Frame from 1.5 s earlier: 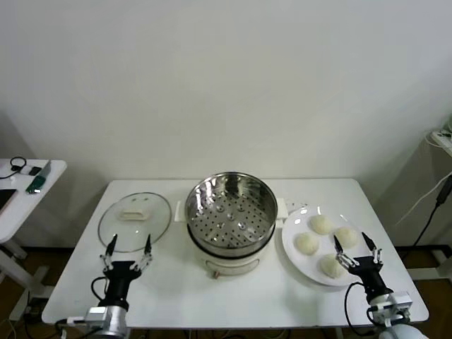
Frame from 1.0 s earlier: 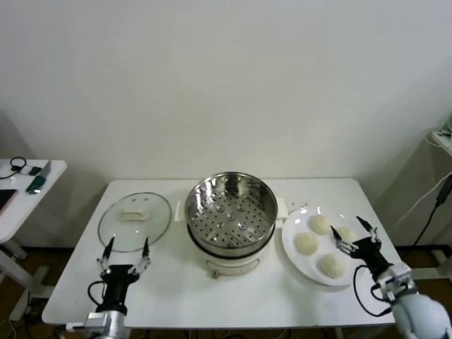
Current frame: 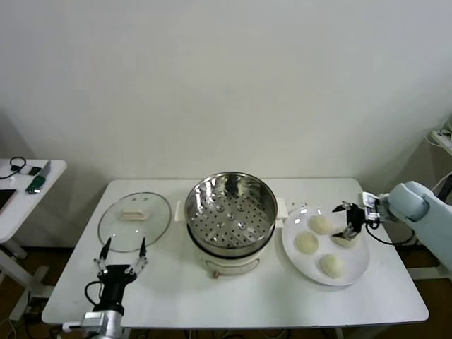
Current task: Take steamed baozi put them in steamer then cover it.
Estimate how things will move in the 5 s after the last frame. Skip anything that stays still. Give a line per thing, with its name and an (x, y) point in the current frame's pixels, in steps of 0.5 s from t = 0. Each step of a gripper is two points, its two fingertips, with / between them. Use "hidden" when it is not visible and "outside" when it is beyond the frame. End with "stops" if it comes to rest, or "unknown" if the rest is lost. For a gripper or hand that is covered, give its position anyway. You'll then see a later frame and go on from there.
white baozi: (321, 225) (321, 225) (321, 225) (321, 224) (308, 208) (288, 184) (266, 168) (239, 186) (232, 198) stops
robot's right gripper: (332, 214)/(332, 238) (324, 215)/(327, 237) (320, 215)/(324, 237) (320, 217)/(324, 235) (318, 207)/(324, 224) (294, 166)/(306, 184) (249, 165)/(269, 177) (226, 187)/(248, 193) (221, 198)/(243, 203) (220, 195)/(245, 200) (241, 175)/(264, 190)

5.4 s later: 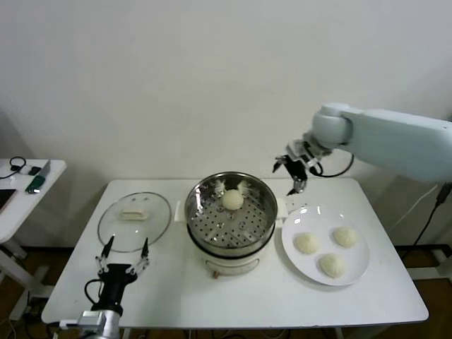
white baozi: (307, 243) (307, 243) (307, 243) (307, 243) (305, 242) (307, 218) (286, 178) (243, 173) (218, 199) (213, 209) (212, 215)
robot's right gripper: (280, 177)/(291, 202) (308, 214)/(316, 238) (307, 232)/(314, 255) (305, 234)/(311, 257) (304, 235)/(309, 255) (305, 213)/(309, 233) (281, 165)/(282, 185) (237, 167)/(238, 188) (214, 195)/(216, 215) (211, 210)/(214, 230) (214, 206)/(218, 230)

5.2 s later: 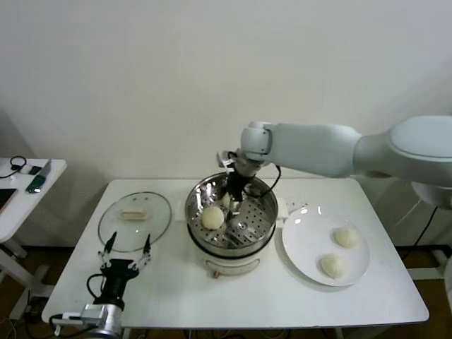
white baozi: (332, 266) (332, 266) (332, 266) (332, 266) (332, 266) (332, 266) (331, 262) (320, 229) (294, 192) (253, 198) (237, 222)
robot's right gripper: (223, 199)/(229, 223) (273, 192)/(283, 217) (311, 223)/(323, 249) (325, 245)/(338, 271) (327, 255)/(339, 280) (325, 256)/(337, 280) (325, 255)/(336, 278) (310, 224)/(327, 244) (279, 190)/(303, 203) (236, 197)/(262, 204) (224, 226)/(250, 228)

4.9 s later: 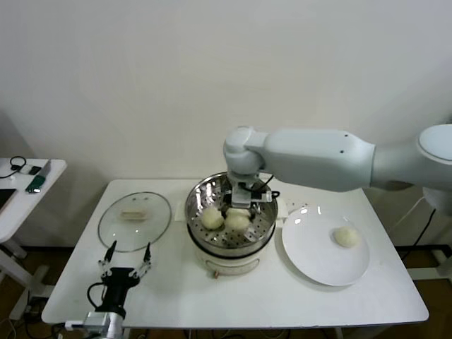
white baozi: (237, 220) (235, 230) stops
white baozi: (345, 237) (345, 237) (345, 237) (345, 237) (345, 237) (345, 237) (345, 237) (345, 237) (344, 234) (339, 223) (312, 190)
robot's right gripper: (224, 223)/(250, 226) (221, 237)/(247, 239) (220, 236)/(249, 238) (230, 212)/(259, 219) (281, 178)/(301, 199) (330, 199)/(343, 223) (347, 218)/(357, 242) (342, 226)/(351, 249) (340, 229)/(348, 250) (339, 223)/(345, 243) (308, 181)/(311, 201)

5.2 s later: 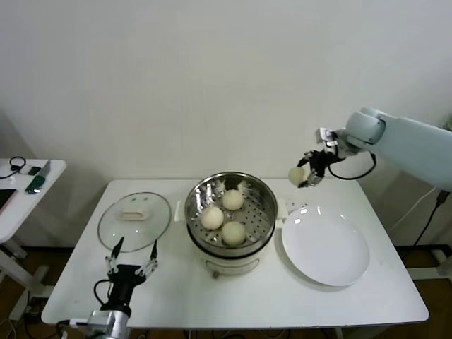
white baozi: (299, 176) (268, 179) (251, 203) (252, 211) stops
robot's left gripper: (120, 242)/(152, 243) (124, 243)/(155, 246) (122, 242)/(153, 245) (121, 242)/(153, 245) (121, 242)/(152, 245) (121, 239)/(153, 242) (120, 231)/(152, 236) (109, 222)/(143, 230) (103, 219)/(128, 234) (115, 218)/(127, 235) (126, 209)/(133, 226)
robot's right gripper: (296, 170)/(297, 190) (266, 173)/(267, 194) (250, 197)/(252, 218) (251, 206)/(254, 226) (251, 200)/(253, 224) (255, 189)/(256, 213) (257, 160)/(248, 184) (295, 147)/(275, 165) (333, 167)/(307, 177) (350, 197)/(322, 203) (356, 212)/(328, 217)

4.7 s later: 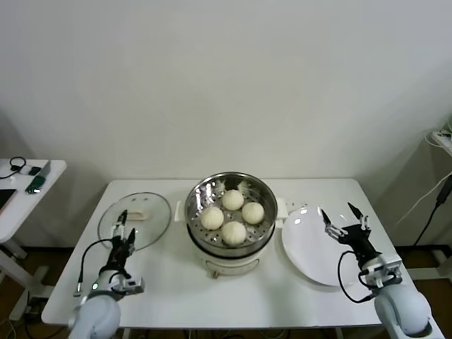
glass lid with white handle: (134, 222) (134, 222) (134, 222) (134, 222) (134, 222) (130, 221) (116, 216) (106, 212) (128, 204) (172, 199) (212, 199)
robot's left gripper: (122, 214)/(131, 232) (126, 205)/(131, 222) (125, 196)/(130, 213) (125, 193)/(130, 209) (128, 197)/(131, 206) (126, 201)/(127, 202) (111, 196)/(112, 198) (92, 190)/(93, 192) (107, 175)/(108, 177) (160, 172)/(160, 174) (206, 174)/(207, 176)
robot's right gripper: (352, 205)/(324, 211) (358, 214)/(330, 219) (357, 216)/(328, 221) (355, 218)/(327, 223) (353, 218)/(325, 223) (352, 216)/(324, 222) (354, 211)/(326, 217) (352, 211)/(325, 217) (347, 210)/(321, 216) (350, 211)/(324, 217) (358, 214)/(331, 220)

